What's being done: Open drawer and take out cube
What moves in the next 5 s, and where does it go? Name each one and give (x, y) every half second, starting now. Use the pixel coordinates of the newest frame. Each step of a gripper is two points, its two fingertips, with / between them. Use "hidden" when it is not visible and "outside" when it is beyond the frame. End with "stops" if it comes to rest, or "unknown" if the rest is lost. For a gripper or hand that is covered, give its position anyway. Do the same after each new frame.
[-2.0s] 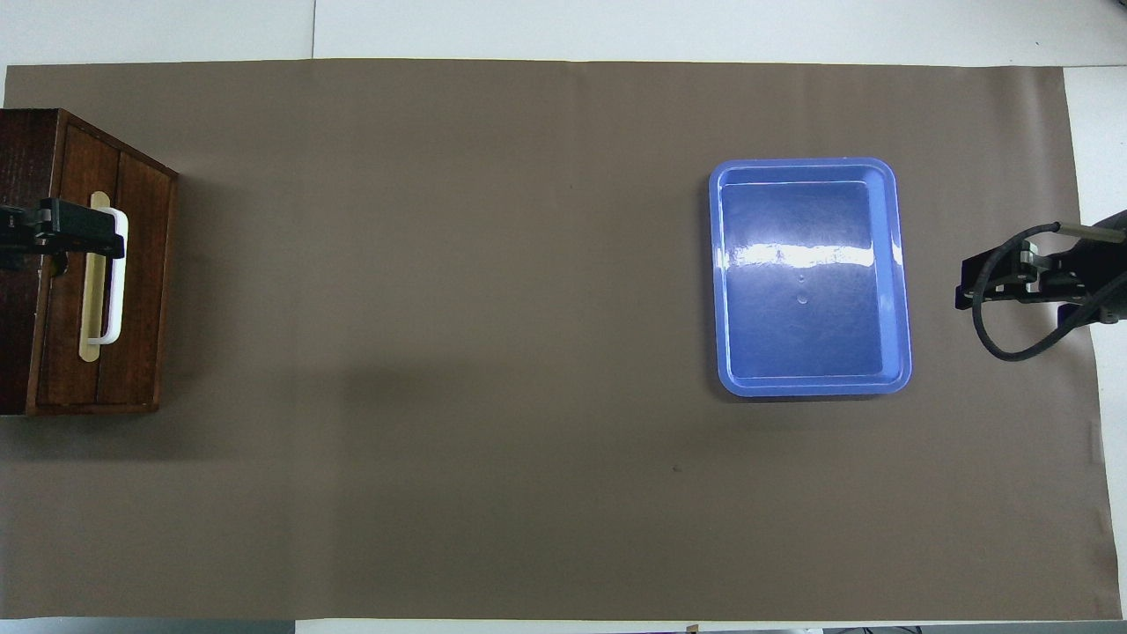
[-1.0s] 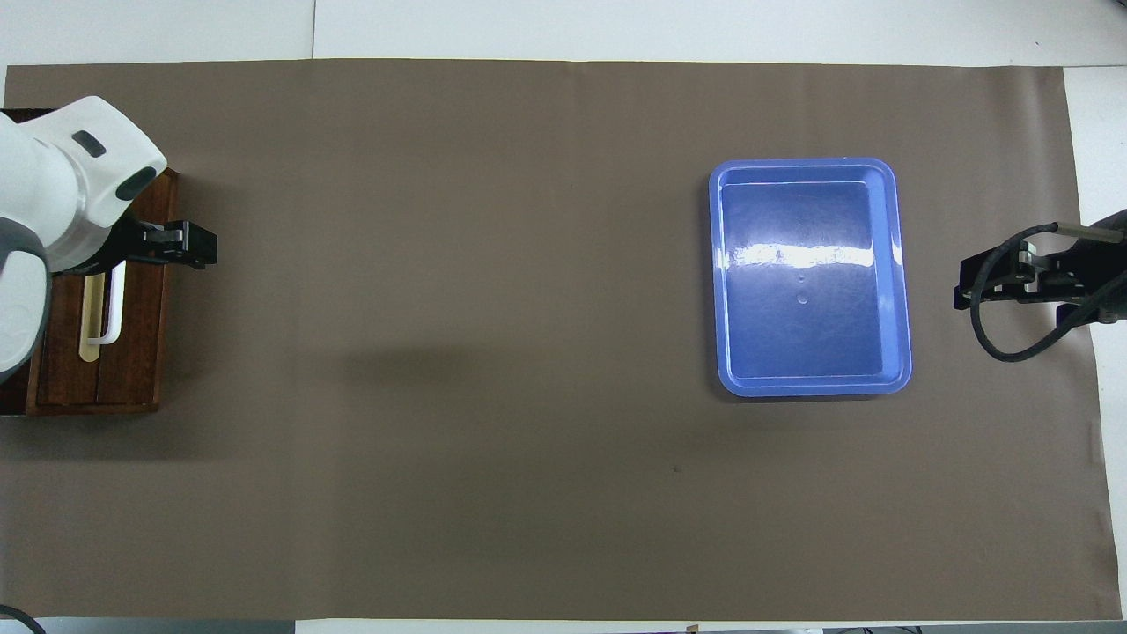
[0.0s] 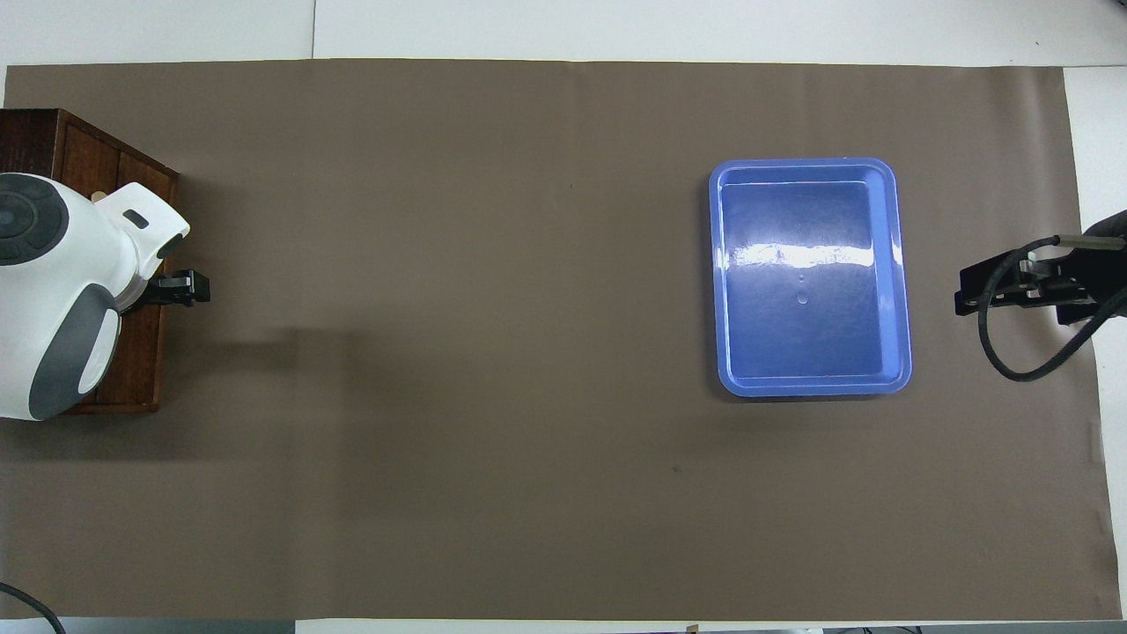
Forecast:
wooden drawer with white handle: (81, 264) (81, 264) (81, 264) (101, 264) (120, 264) (136, 262) stops
robot's left gripper: (183, 295)/(100, 299) (189, 287)/(108, 292) (197, 283)/(117, 286) (247, 280)/(169, 278) (308, 280)/(233, 278) (347, 286)/(273, 285) (303, 216)/(225, 245) (124, 185)/(71, 256) (109, 222)/(103, 300) (128, 217)/(134, 290) (144, 224)/(149, 294)
robot's right gripper: (1058, 312)/(962, 304) (1067, 304)/(974, 300) (1023, 295)/(942, 245) (902, 281)/(850, 211) (776, 259)/(748, 184) (729, 264)/(713, 186) (662, 266)/(644, 191) (652, 255)/(633, 180) stops

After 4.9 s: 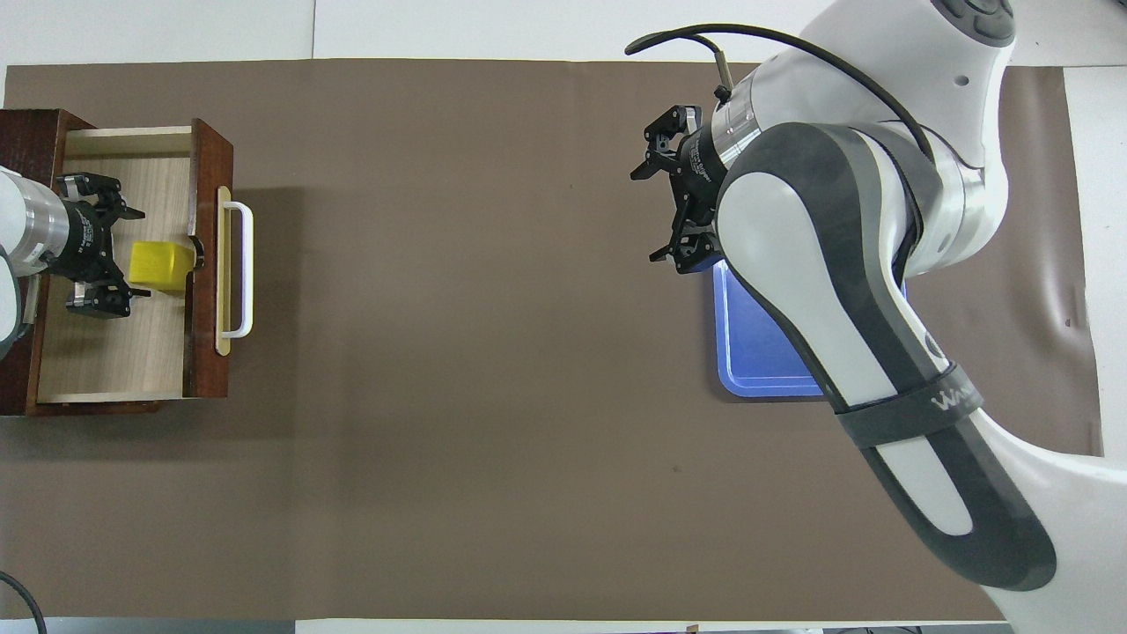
yellow cube: (160, 266) (163, 261) (158, 256) (171, 235) (273, 240) (362, 258) (428, 272) (461, 279) stops
robot's left gripper: (141, 220)/(147, 291) (153, 241)/(155, 281) (126, 227)/(127, 270) (142, 212)/(143, 259) (279, 224)/(287, 269) (378, 252)/(391, 296) (437, 261)/(453, 303) stops
robot's right gripper: (657, 252)/(640, 178) (658, 252)/(641, 177) (658, 252)/(641, 177) (658, 252)/(641, 177) (657, 254)/(639, 180) (654, 255)/(637, 182) (637, 270)/(614, 199) (630, 265)/(607, 196) (605, 237)/(583, 171) (567, 258)/(542, 194) (554, 279)/(521, 211)

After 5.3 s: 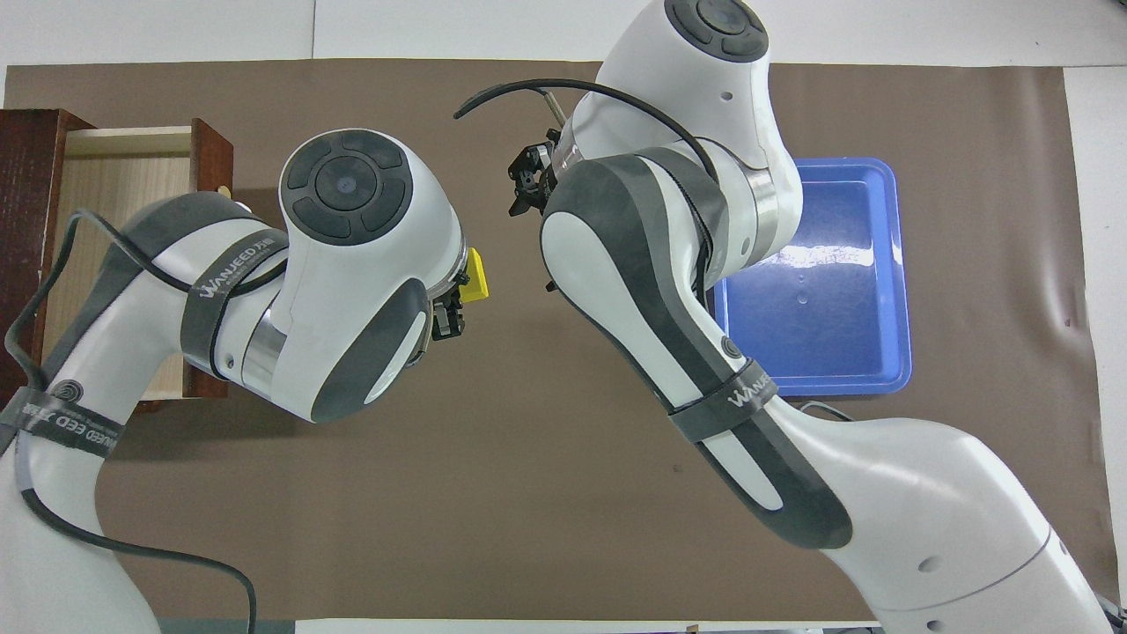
robot's left gripper: (442, 258)/(451, 301) (442, 258)/(451, 301) (442, 258)/(451, 301) (442, 257)/(451, 301) (442, 257)/(451, 300) (442, 257)/(450, 300) (441, 256)/(449, 299) (437, 252)/(445, 296) (436, 249)/(446, 299) (426, 233)/(441, 308) (331, 208)/(348, 281)
robot's right gripper: (561, 279)/(527, 210) (584, 278)/(550, 208) (562, 294)/(528, 225) (520, 299)/(494, 229) (484, 299)/(465, 226) (482, 298)/(468, 227) (478, 297)/(466, 238) (472, 293)/(463, 249) stops

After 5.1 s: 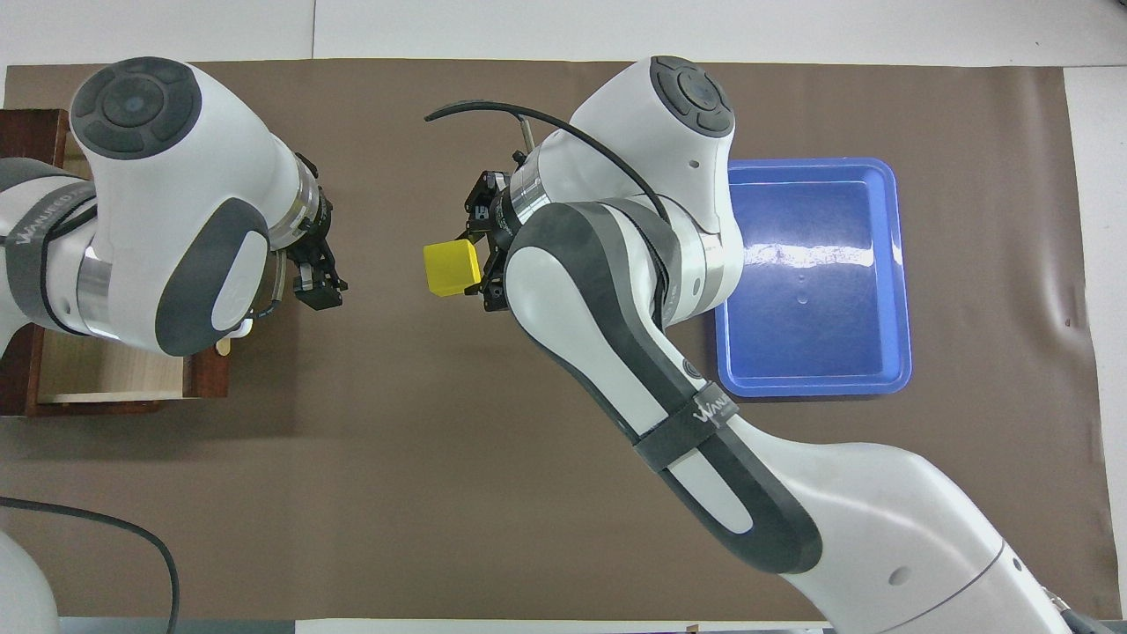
wooden drawer with white handle: (136, 262) (136, 262) (131, 264) (107, 264) (85, 264) stops
yellow cube: (453, 268) (528, 217) (698, 203) (788, 232) (812, 266) (820, 275) stops
robot's left gripper: (317, 213)/(330, 285) (275, 231)/(278, 302) (201, 217)/(197, 289) (158, 218)/(151, 290) (84, 217)/(79, 290) (73, 220)/(69, 293) (63, 229)/(52, 304) (35, 261)/outside (72, 299)/outside (98, 288)/(6, 316) (102, 293)/(11, 308)
robot's right gripper: (474, 286)/(465, 242) (663, 202)/(654, 156) (779, 223)/(771, 183) (802, 268)/(793, 230) (821, 285)/(813, 248) (828, 295)/(822, 259) (828, 300)/(824, 264) (827, 300)/(823, 258) (856, 293)/(844, 226) (922, 299)/(881, 228) (1054, 320)/(964, 287)

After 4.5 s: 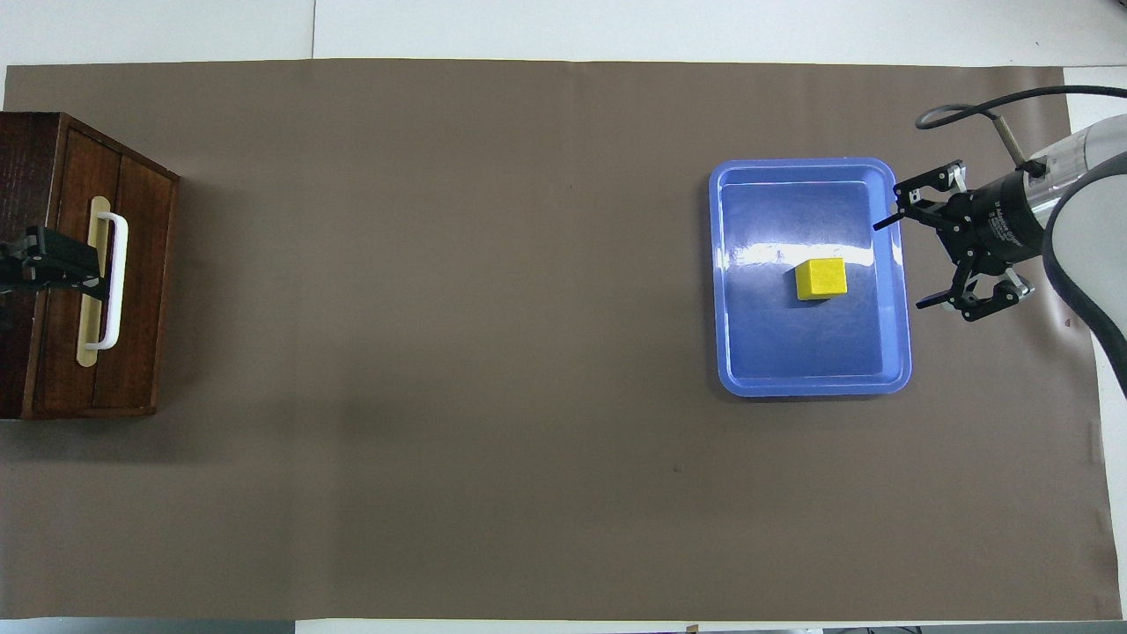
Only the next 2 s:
robot's left gripper: (97, 289)/(5, 317) (103, 291)/(12, 306) (100, 318)/(6, 331) stops
robot's right gripper: (918, 299)/(880, 228) (1050, 320)/(961, 284) (1081, 315)/(985, 310) (1085, 305)/(988, 300) (1087, 298)/(990, 293)

